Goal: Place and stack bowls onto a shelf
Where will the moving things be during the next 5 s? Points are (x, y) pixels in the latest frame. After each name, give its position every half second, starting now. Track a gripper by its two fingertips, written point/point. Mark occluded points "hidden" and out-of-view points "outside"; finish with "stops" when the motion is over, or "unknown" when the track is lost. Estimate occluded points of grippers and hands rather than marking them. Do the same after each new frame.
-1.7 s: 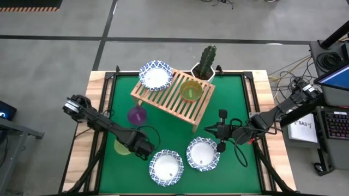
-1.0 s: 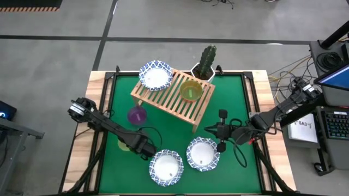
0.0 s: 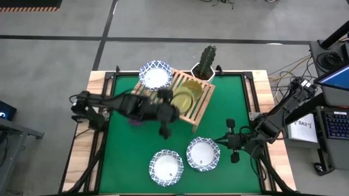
yellow-green translucent bowl: (182, 100) (187, 88) (190, 87) (191, 90) stops
blue-and-white patterned bowl: (203, 154) (203, 154) (203, 154) (203, 154) (203, 154) (203, 154) (203, 154) (203, 154) (203, 154) (200, 156) (185, 145)
robot's left gripper: (180, 111)/(180, 111) (189, 94)/(189, 94) (189, 93)/(189, 94) (186, 91)/(187, 96) (175, 103)/(176, 109) (167, 138)/(166, 144) (167, 136)/(167, 142) (167, 132)/(167, 139) (167, 130)/(167, 136) (159, 117)/(161, 122) (144, 100)/(147, 104)
robot's right gripper: (214, 142)/(214, 142) (214, 141)/(214, 141) (214, 141)/(214, 141) (213, 140)/(213, 140) (208, 137)/(208, 137) (208, 135)/(208, 135) (215, 139)/(216, 138) (211, 138)/(215, 134) (209, 144)/(212, 140) (212, 149)/(212, 149) (194, 131)/(194, 131)

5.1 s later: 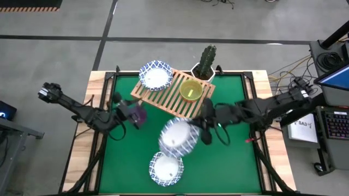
blue-and-white patterned bowl: (179, 137) (158, 81) (155, 68) (157, 69) (158, 71) (157, 72) stops
robot's left gripper: (142, 98)/(145, 103) (137, 96)/(140, 100) (137, 96)/(140, 100) (137, 96)/(140, 100) (137, 96)/(140, 100) (137, 96)/(140, 100) (137, 96)/(140, 100) (143, 106)/(145, 111) (149, 115)/(151, 119) (143, 125)/(144, 129) (140, 121)/(142, 125)
robot's right gripper: (188, 123)/(188, 123) (173, 72)/(173, 72) (168, 61)/(168, 61) (166, 62)/(169, 60) (169, 57)/(171, 55) (172, 62)/(172, 62) (171, 67)/(171, 67) (176, 98)/(176, 97) (194, 131)/(194, 131) (199, 131)/(199, 131) (200, 132)/(200, 131)

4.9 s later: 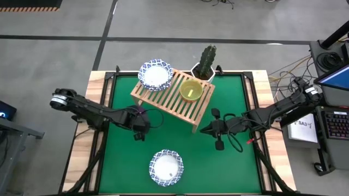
purple translucent bowl: (137, 116) hidden hidden hidden (145, 124) (149, 124) (154, 125) (170, 102) (185, 84) (191, 82) (191, 86)
robot's left gripper: (142, 122)/(143, 125) (141, 123)/(141, 123) (149, 132)/(149, 132) (150, 133)/(150, 134) (146, 132)/(147, 139) (146, 136)/(146, 137) (151, 136)/(151, 136) (170, 116)/(170, 116) (182, 91)/(182, 91) (192, 93)/(192, 94) (192, 93)/(192, 93)
robot's right gripper: (200, 131)/(200, 131) (200, 133)/(200, 133) (204, 137)/(204, 137) stops

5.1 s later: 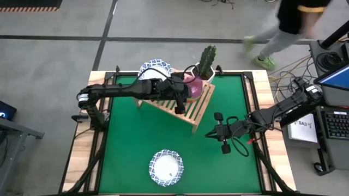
blue-and-white patterned bowl: (166, 168) (166, 168) (166, 168) (166, 168) (166, 169) (164, 155) (159, 115) (154, 75) (153, 69) (153, 73) (153, 74)
robot's left gripper: (192, 92)/(192, 94) (183, 97)/(183, 102) (164, 141)/(164, 146) (160, 147)/(161, 153) (161, 155)/(162, 158) (163, 159)/(163, 159) (166, 137)/(166, 137) (142, 66)/(142, 66) (140, 60)/(140, 60) (141, 61)/(144, 63) (138, 62)/(142, 66)

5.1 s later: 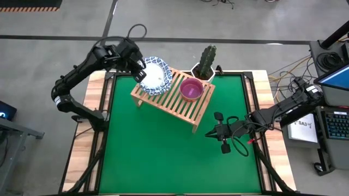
robot's left gripper: (138, 65)/(142, 69) (138, 71)/(139, 72) (149, 101)/(150, 103) (145, 123)/(145, 125) (140, 120)/(139, 122) (137, 117)/(137, 118) (138, 117)/(138, 118) (140, 119)/(140, 120) stops
robot's right gripper: (205, 136)/(205, 136) (203, 136)/(203, 136) (198, 133)/(198, 133) (203, 124)/(203, 124) (214, 123)/(214, 123) (221, 121)/(221, 121) (224, 124)/(224, 124) (220, 115)/(221, 114) stops

